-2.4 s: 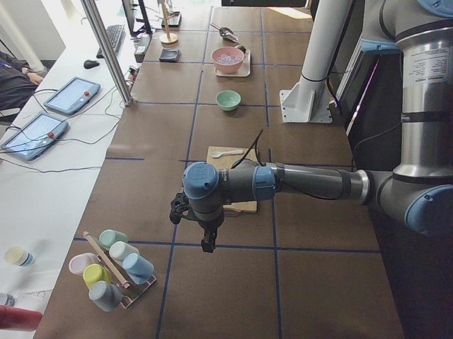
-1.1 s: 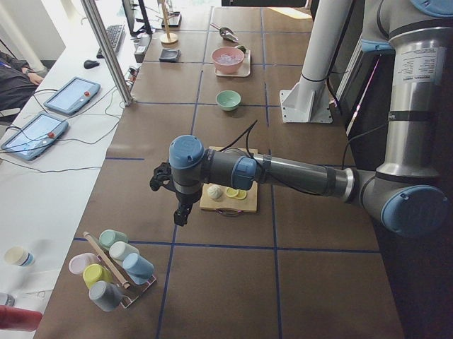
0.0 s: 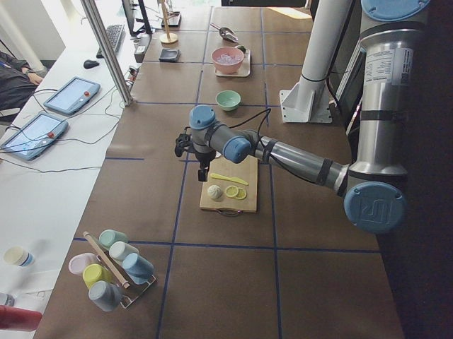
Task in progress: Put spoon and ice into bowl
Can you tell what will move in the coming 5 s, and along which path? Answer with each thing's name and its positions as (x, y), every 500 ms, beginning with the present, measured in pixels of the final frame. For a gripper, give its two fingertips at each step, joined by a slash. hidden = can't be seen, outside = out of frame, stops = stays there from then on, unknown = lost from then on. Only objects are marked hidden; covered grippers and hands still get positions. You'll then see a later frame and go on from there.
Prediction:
white plastic spoon: (226, 153) (226, 153) (226, 153) (226, 153) (226, 153) (226, 153) (226, 151) (226, 148) (226, 126) (228, 108) (232, 98)
robot's left gripper: (212, 172)/(215, 155) (228, 156)/(229, 141) (229, 156)/(229, 142) (228, 158)/(228, 146) (228, 159)/(228, 149) (228, 159)/(228, 150) (228, 154)/(228, 152) (227, 143)/(227, 140) (227, 119)/(229, 117) (233, 103)/(234, 101) (231, 101)/(234, 95)

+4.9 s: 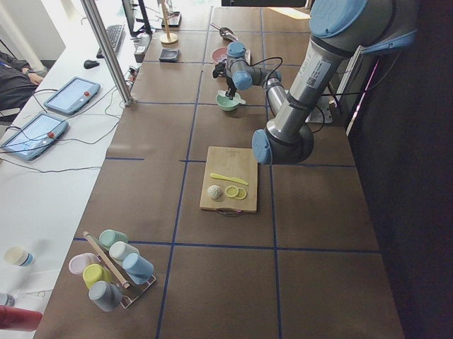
robot's left gripper: (232, 100)/(233, 97) (228, 103)/(235, 92) (218, 111)/(227, 101) (199, 136)/(208, 123) (196, 187)/(203, 169) (198, 228)/(205, 206) (206, 240)/(212, 215) stops
robot's right gripper: (237, 8)/(236, 2) (237, 8)/(236, 2) (235, 8)/(234, 2) (232, 8)/(230, 3) (230, 11)/(227, 6) (223, 18)/(219, 12) (221, 33)/(218, 26) (224, 51)/(220, 43) (230, 60)/(225, 53) (233, 62)/(228, 56) (234, 63)/(230, 59)

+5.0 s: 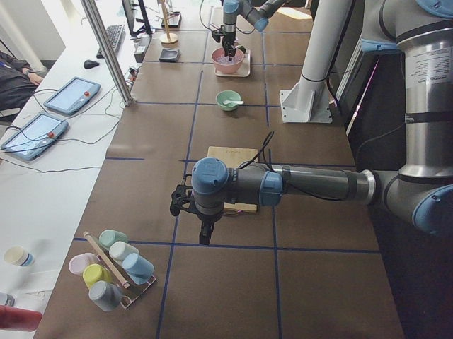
clear ice cube: (229, 59) (229, 59) (228, 59) (229, 72) (229, 85) (230, 99) (229, 103) stops
robot's left gripper: (207, 239)/(213, 214) (207, 239)/(213, 214) (207, 239)/(213, 213) (207, 239)/(213, 213) (209, 240)/(215, 214) (210, 239)/(216, 213) (210, 239)/(216, 213) (213, 242)/(217, 216) (215, 246)/(220, 221) stops
robot's right gripper: (234, 63)/(230, 59) (234, 62)/(232, 61) (232, 64)/(232, 62) (232, 75)/(234, 73) (232, 96)/(234, 94) (233, 101)/(235, 99) (227, 100)/(234, 93) (208, 82)/(215, 74) (193, 51)/(198, 43) (202, 23)/(202, 17) (224, 10)/(222, 5)

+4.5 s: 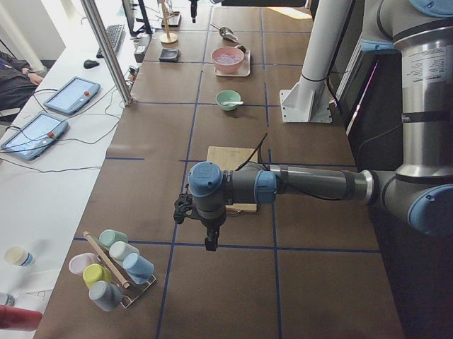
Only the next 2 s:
robot's right gripper: (200, 25)/(201, 18) (222, 10)/(221, 5) (234, 6)/(234, 1) stops

